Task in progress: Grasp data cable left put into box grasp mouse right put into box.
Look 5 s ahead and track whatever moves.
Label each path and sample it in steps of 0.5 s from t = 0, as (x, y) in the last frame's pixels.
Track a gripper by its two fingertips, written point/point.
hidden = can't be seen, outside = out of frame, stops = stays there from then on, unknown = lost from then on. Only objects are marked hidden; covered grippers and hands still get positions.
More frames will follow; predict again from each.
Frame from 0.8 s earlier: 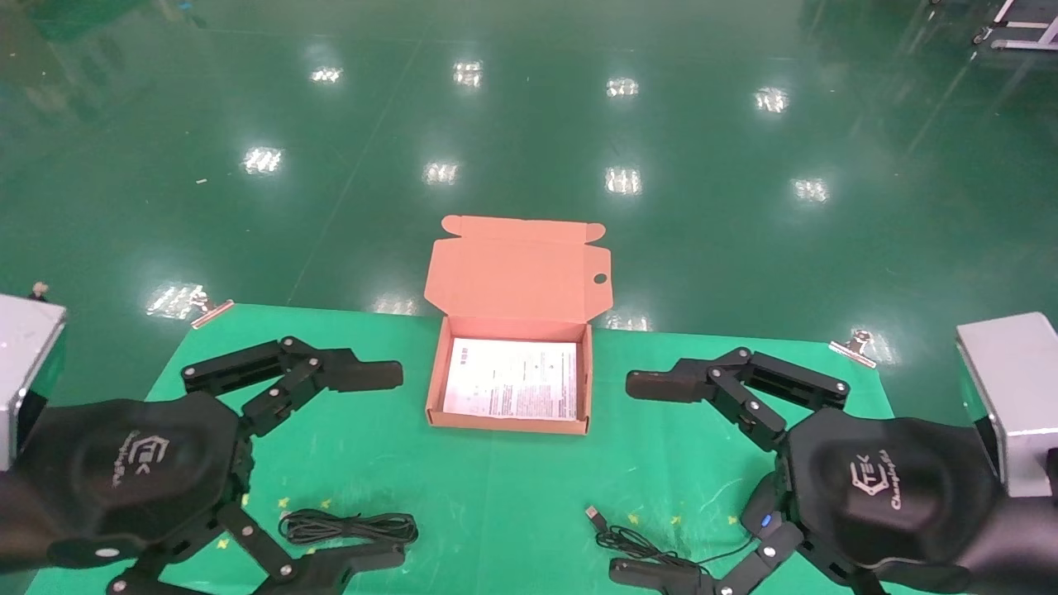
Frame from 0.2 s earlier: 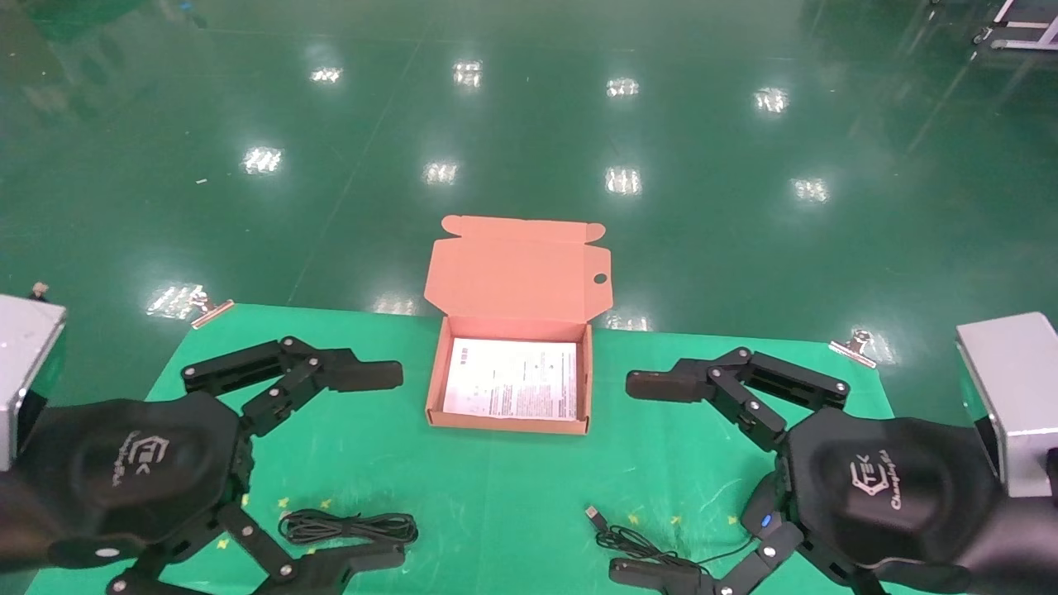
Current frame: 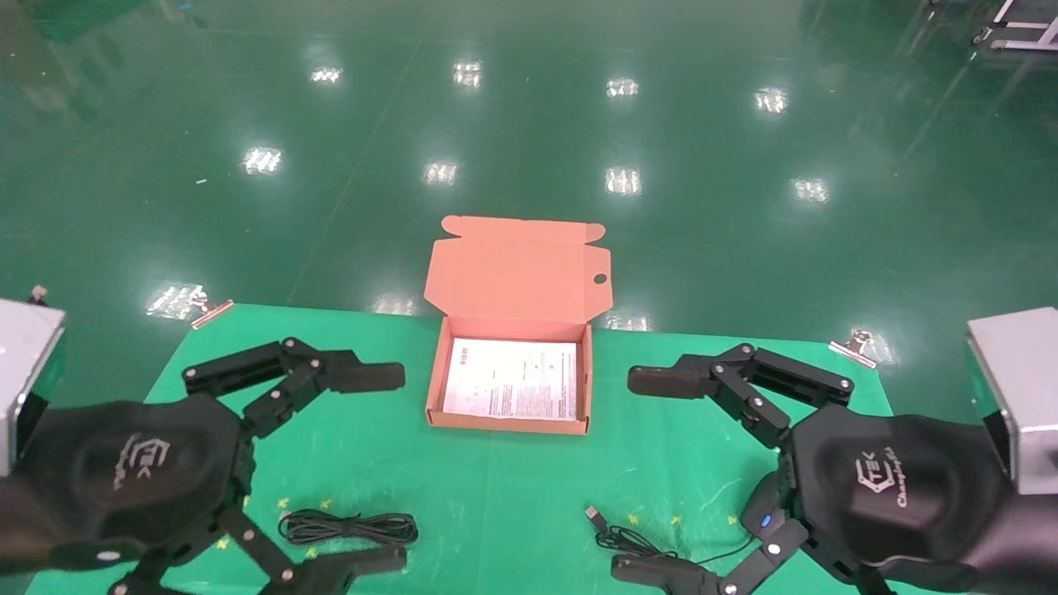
coiled black data cable: (347, 527) (347, 527) (347, 527) (347, 527) (347, 527) (347, 527) (347, 527) (348, 528) (351, 530) (339, 495) (307, 405)
black wired mouse: (754, 512) (754, 512) (754, 512) (754, 512) (754, 512) (754, 512) (754, 512) (754, 513) (754, 514) (750, 486) (739, 416)
robot's left gripper: (391, 555)/(393, 412) outside/(408, 501) outside/(362, 519) (327, 583)/(339, 508) (340, 582)/(342, 512) (344, 575)/(343, 510) (344, 573)/(341, 511) (346, 567)/(345, 519) (348, 555)/(348, 532) (344, 541)/(344, 532) (311, 421)/(310, 413)
robot's right gripper: (646, 558)/(650, 422) outside/(664, 499) outside/(690, 538) outside/(708, 524) outside/(682, 522) outside/(665, 532) outside/(664, 531) (674, 591)/(665, 540) (669, 576)/(666, 555) (669, 560)/(668, 553) (683, 363)/(684, 357)

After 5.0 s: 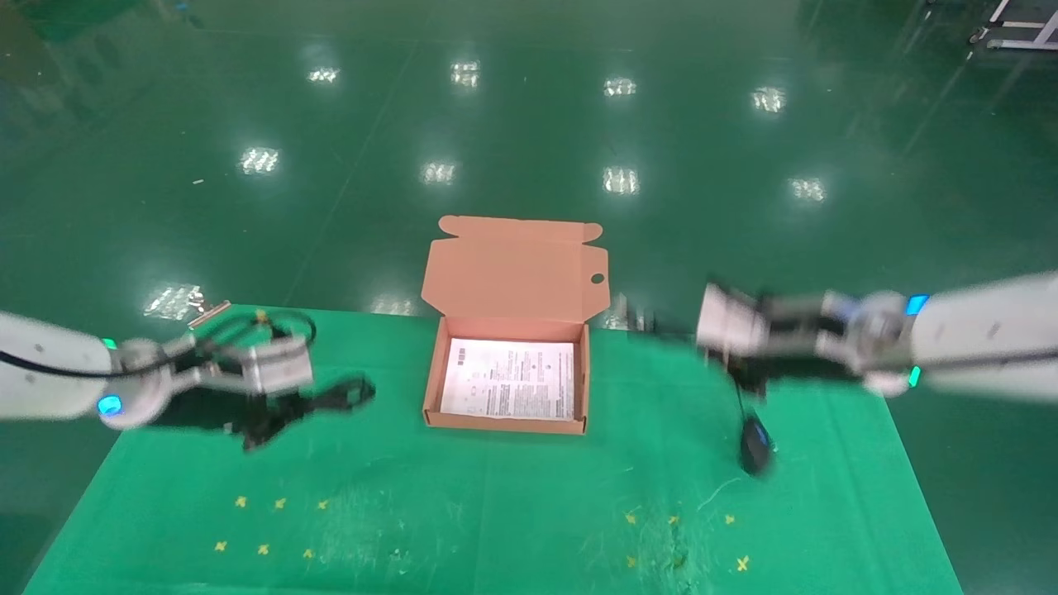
coiled black data cable: (307, 405) (346, 228) (354, 182) (297, 194) (251, 203) (251, 203) (262, 205) (356, 249) (456, 300) (504, 335) (504, 348)
black wired mouse: (739, 416) (542, 159) (488, 195) (480, 252) (469, 308) (478, 352) (497, 375) (503, 379) stops
robot's left gripper: (311, 421)/(310, 413) (329, 259)/(327, 251) (324, 205)/(321, 196) (246, 219)/(242, 211) (229, 224)/(226, 216) (229, 224)/(226, 216) (241, 230)/(237, 221) (337, 271)/(334, 263) (446, 312)/(445, 305) (488, 345)/(488, 338) (491, 353)/(490, 345)
robot's right gripper: (683, 363)/(684, 357) (569, 136)/(571, 130) (498, 96)/(500, 89) (483, 157)/(485, 150) (460, 251)/(461, 245) (496, 307)/(498, 302) (507, 325)/(509, 318) (559, 300)/(564, 280) (656, 284)/(668, 235) (685, 303)/(702, 238) (686, 305)/(704, 238)

